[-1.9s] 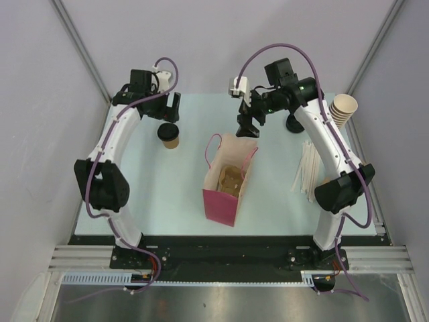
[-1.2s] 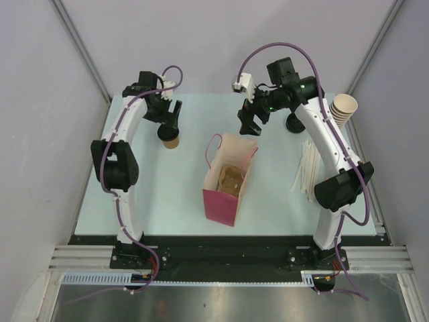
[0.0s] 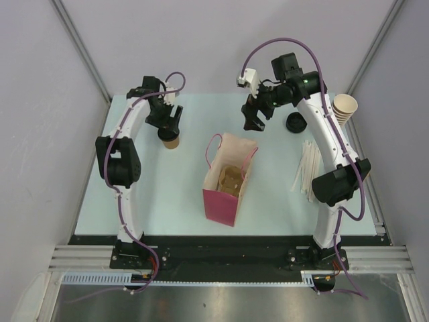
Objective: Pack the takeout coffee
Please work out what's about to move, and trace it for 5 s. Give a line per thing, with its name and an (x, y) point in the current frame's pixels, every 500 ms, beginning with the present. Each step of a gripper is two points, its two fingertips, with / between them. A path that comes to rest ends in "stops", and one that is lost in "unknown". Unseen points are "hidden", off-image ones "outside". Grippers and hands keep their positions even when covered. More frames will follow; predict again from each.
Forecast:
brown coffee cup with black lid: (169, 135) (169, 135) (169, 136) (168, 138) (168, 138) (169, 138) (169, 138) (168, 136) (175, 89) (229, 123) (230, 149)
robot's left gripper: (160, 128)/(177, 133) (161, 128)/(176, 132) (161, 128)/(176, 133) (160, 130)/(175, 134) (160, 130)/(175, 135) (159, 131)/(176, 136) (160, 132)/(176, 136) (160, 130)/(175, 134) (159, 77)/(177, 89) (216, 104)/(224, 129) (222, 136)/(229, 157)
robot's right gripper: (245, 128)/(252, 108) (246, 128)/(253, 108) (246, 128)/(253, 109) (245, 128)/(253, 109) (245, 128)/(252, 109) (245, 128)/(252, 109) (246, 128)/(253, 109) (246, 128)/(253, 109) (245, 127)/(253, 111) (243, 134)/(249, 122) (246, 138)/(246, 138)

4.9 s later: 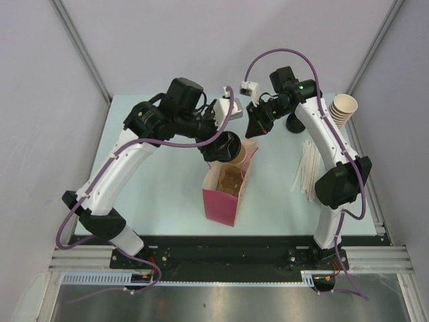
brown coffee cup with black lid: (231, 149) (225, 151) (223, 157) (218, 163) (217, 165) (218, 165) (215, 163) (213, 166) (210, 170) (208, 167) hidden
paper bag with pink handles: (229, 180) (226, 182) (226, 183) (224, 182) (220, 177) (219, 175) (214, 173) (214, 172) (215, 172) (216, 165) (212, 163)
robot's left gripper: (223, 135)/(230, 156) (216, 135)/(224, 155) (220, 140)/(226, 161) (215, 155)/(220, 175) (212, 144)/(219, 164) (215, 154)/(219, 174) (213, 148)/(218, 170) (211, 154)/(215, 175) (209, 159)/(212, 180) (206, 157)/(210, 179) (201, 154)/(207, 176)
robot's right gripper: (246, 137)/(246, 137) (251, 145)/(253, 142) (241, 136)/(246, 125) (245, 145)/(245, 145) (247, 167)/(250, 158) (240, 141)/(244, 123) (231, 147)/(231, 131) (230, 146)/(231, 134) (223, 140)/(222, 118) (213, 138)/(213, 138) (223, 136)/(223, 136)

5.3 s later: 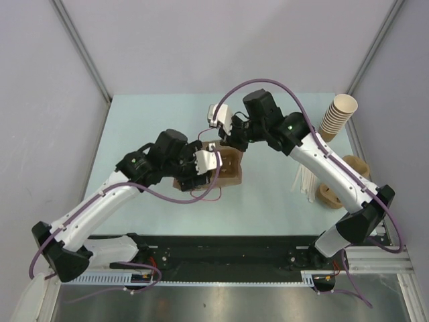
paper bag with pink handles: (208, 166) (210, 174) (212, 177) (209, 182) (207, 188) (208, 186) (211, 175) (213, 165) stops
robot's left gripper: (196, 160)/(201, 181) (202, 163)/(206, 186) (210, 167)/(212, 189) (214, 167)/(216, 189) (216, 171)/(217, 192) (218, 174)/(219, 195) (219, 169)/(221, 189) (219, 165)/(221, 184) (220, 164)/(221, 183) (219, 162)/(222, 181) (218, 161)/(222, 183)
robot's right gripper: (222, 143)/(222, 143) (220, 146)/(220, 146) (218, 152)/(218, 152) (216, 158)/(216, 158) (217, 164)/(217, 164) (218, 164)/(218, 164) (223, 154)/(223, 154) (223, 143)/(223, 143) (223, 140)/(223, 140) stops

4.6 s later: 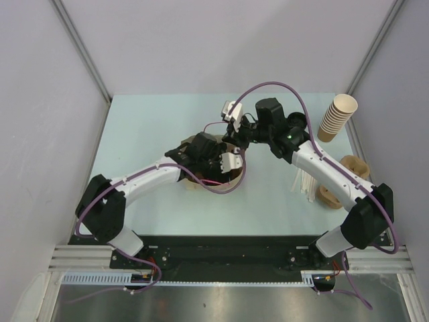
paper bag with pink handles: (213, 164) (213, 164) (212, 164) (212, 160) (212, 155) stops
robot's left gripper: (219, 161)/(222, 183) (217, 160)/(221, 183) (217, 155)/(221, 178) (213, 146)/(219, 170) (203, 118)/(215, 141) (180, 104)/(199, 120) (151, 100)/(172, 104) (148, 106)/(169, 109) (151, 118)/(171, 120) (150, 121)/(171, 123) (151, 123)/(171, 125)
robot's right gripper: (222, 139)/(222, 139) (222, 139)/(222, 139) (223, 138)/(223, 138) (226, 134)/(226, 134) (226, 129)/(226, 128) (221, 128)/(225, 118) (220, 106)/(231, 87) (290, 110)/(307, 107) (295, 159)/(301, 160) (299, 164)/(304, 166) (301, 166)/(303, 167)

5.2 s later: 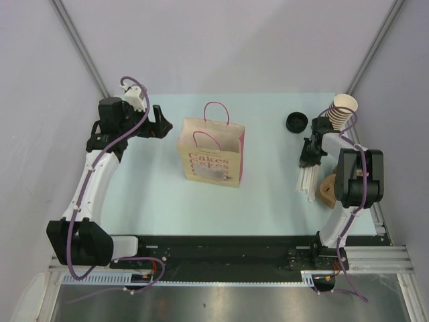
white wrapped straw: (302, 167) (306, 164) (301, 163) (294, 165) (294, 164) (294, 164) (287, 145) (267, 90) (235, 82) (222, 88) (213, 102)
robot's left gripper: (151, 123)/(171, 125) (152, 123)/(172, 126) (153, 124)/(172, 126) (152, 125)/(172, 128) (152, 125)/(172, 128) (153, 127)/(172, 130) (152, 125)/(172, 128) (149, 58)/(170, 70) (215, 46)/(220, 70) (227, 70)/(227, 70) (221, 85)/(221, 85)
robot's right gripper: (302, 166)/(302, 166) (307, 162)/(307, 162) (303, 159)/(303, 159) (301, 161)/(302, 161) (292, 160)/(296, 162) (292, 162)/(295, 164) (294, 159)/(294, 159) (276, 88)/(276, 88) (229, 82)/(229, 82) (220, 86)/(221, 85) (229, 85)/(251, 62)

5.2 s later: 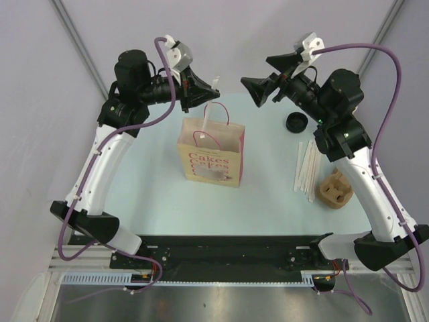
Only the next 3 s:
white wrapped straw: (209, 107) (208, 126) (216, 144) (220, 154) stops
robot's left gripper: (219, 93)/(219, 93) (218, 119)/(218, 119) (215, 134)/(216, 136) (212, 122)/(216, 136) (173, 84)/(188, 100) (133, 103)/(154, 106) (140, 159)/(159, 159)
robot's right gripper: (242, 78)/(266, 58) (259, 76)/(283, 65) (263, 79)/(286, 69) (262, 83)/(284, 74) (262, 83)/(283, 76) (270, 95)/(290, 93) (277, 132)/(297, 131)

